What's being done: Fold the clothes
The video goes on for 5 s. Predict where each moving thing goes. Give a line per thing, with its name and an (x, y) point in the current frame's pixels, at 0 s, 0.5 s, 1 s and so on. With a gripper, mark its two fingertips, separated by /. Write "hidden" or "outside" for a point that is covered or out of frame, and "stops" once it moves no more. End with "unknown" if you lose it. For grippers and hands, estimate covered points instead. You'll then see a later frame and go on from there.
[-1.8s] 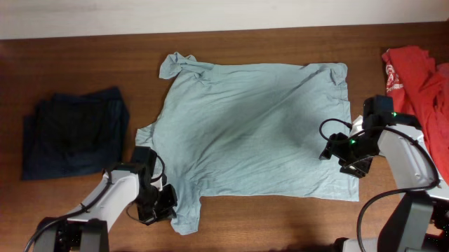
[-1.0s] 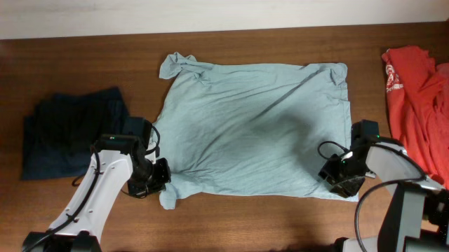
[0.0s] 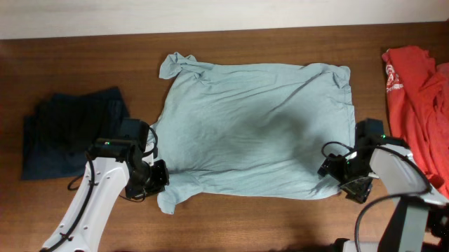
light blue t-shirt: (250, 132) (253, 134) (256, 136) (257, 137) (257, 137) (260, 133) (261, 131) (261, 131) (261, 131) (263, 131) (268, 135)
robot's left gripper: (161, 191)/(163, 190) (161, 191)/(163, 190) (156, 194)/(167, 190) (160, 222)/(184, 209) (174, 219)/(174, 219) (160, 182)/(160, 182) stops
robot's right gripper: (322, 174)/(348, 193) (339, 189)/(352, 203) (339, 182)/(357, 200) (336, 179)/(356, 200) (336, 179)/(356, 200) (348, 181)/(365, 205) (355, 185)/(366, 204) (347, 184)/(355, 201) (347, 198)/(347, 198) (370, 184)/(371, 186) (370, 180)/(382, 198)

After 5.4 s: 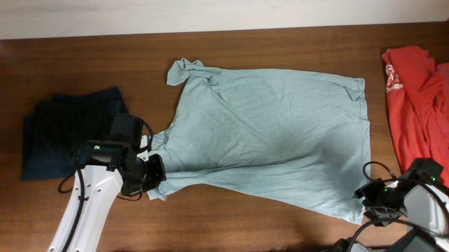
light blue t-shirt: (268, 135) (268, 135) (268, 135) (266, 131) (264, 124) (263, 119) stops
robot's left gripper: (158, 183)/(158, 183) (158, 182)/(158, 182) (158, 182)/(158, 182) (158, 177)/(158, 177) (155, 177)/(155, 177) (153, 148)/(153, 148) (156, 141)/(156, 141) (162, 129)/(163, 129) (142, 125)/(163, 128) (143, 77)/(169, 81) (163, 71)/(186, 76)
robot's right gripper: (354, 197)/(364, 214) (349, 205)/(358, 219) (345, 209)/(351, 220) (347, 206)/(347, 206) (379, 177)/(379, 177) (386, 162)/(386, 163) (372, 146)/(372, 147) (361, 128)/(361, 128) (356, 123)/(365, 135) (350, 97)/(360, 107) (335, 94)/(348, 103)

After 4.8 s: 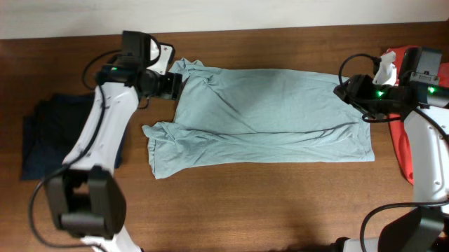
light blue t-shirt: (260, 118) (260, 118) (260, 118) (260, 118) (260, 118) (260, 118) (260, 118) (255, 117) (250, 114) stops
robot's left gripper: (158, 81)/(182, 86) (162, 67)/(183, 72) (161, 70)/(178, 73) (172, 75)/(172, 75) (142, 32)/(154, 34) (163, 76)/(178, 75) (172, 78)/(172, 78) (152, 49)/(152, 49) (152, 25)/(152, 25) (158, 32)/(158, 32) (158, 37)/(158, 37)
robot's right gripper: (335, 90)/(348, 99) (337, 101)/(351, 111) (338, 103)/(352, 112) (338, 105)/(352, 114) (339, 101)/(353, 110) (339, 102)/(354, 111) (340, 105)/(355, 114) (341, 105)/(356, 115) (342, 101)/(359, 111) (341, 82)/(356, 90) (341, 76)/(355, 84)

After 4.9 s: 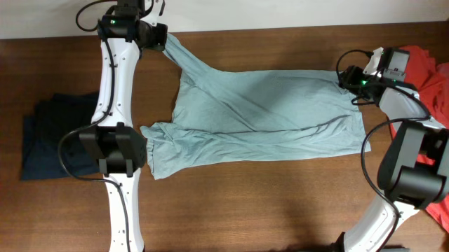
robot's left gripper: (158, 36)/(158, 36) (158, 38)/(158, 38) (158, 38)/(158, 38) (158, 40)/(158, 40) (155, 38)/(155, 38) (150, 28)/(150, 28) (152, 28)/(152, 28) (157, 28)/(157, 28) stops
robot's right gripper: (340, 76)/(354, 83) (347, 78)/(361, 86) (344, 80)/(355, 87) (345, 80)/(346, 80) (371, 74)/(371, 74) (366, 69)/(368, 70) (333, 67)/(346, 75) (333, 70)/(346, 79) (337, 68)/(349, 77) (336, 72)/(343, 76) (339, 74)/(339, 74)

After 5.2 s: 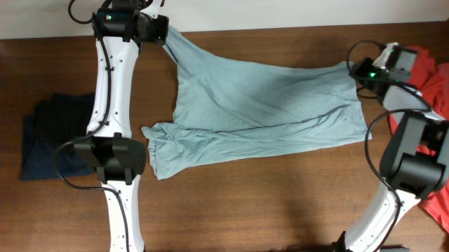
light blue t-shirt: (250, 109) (252, 112) (250, 118) (247, 123) stops
robot's left gripper: (157, 28)/(157, 28) (157, 56)/(157, 56) (148, 80)/(148, 80) (130, 80)/(131, 81) (147, 80)/(147, 80) (153, 76)/(159, 76) (128, 59)/(146, 61) (125, 58)/(145, 61) (125, 58)/(145, 61) (125, 58)/(146, 61) (115, 57)/(156, 62)
robot's right gripper: (353, 65)/(354, 65) (342, 76)/(342, 76) (373, 87)/(373, 87) (373, 96)/(373, 97) (370, 104)/(371, 104) (360, 107)/(376, 121) (350, 107)/(374, 121) (335, 116)/(343, 119) (348, 108)/(370, 119) (346, 111)/(366, 121) (342, 117)/(343, 117)

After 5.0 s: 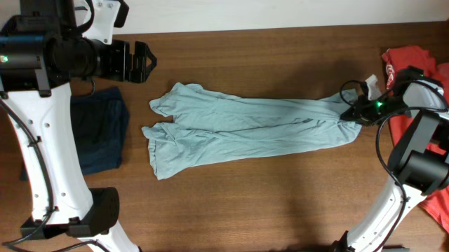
light blue t-shirt: (248, 127) (312, 120) (283, 124) (274, 124) (272, 124) (272, 124) (276, 126) (283, 126) (283, 126) (286, 126) (292, 125)
robot's right gripper: (342, 117)/(343, 117) (407, 85)/(407, 85) (297, 82)/(298, 82) (234, 109)/(253, 104) (311, 85)/(340, 90) (309, 107)/(328, 113) (319, 121)/(322, 122) (323, 91)/(333, 92) (339, 108)/(351, 113) (321, 121)/(325, 124) (341, 106)/(341, 106)

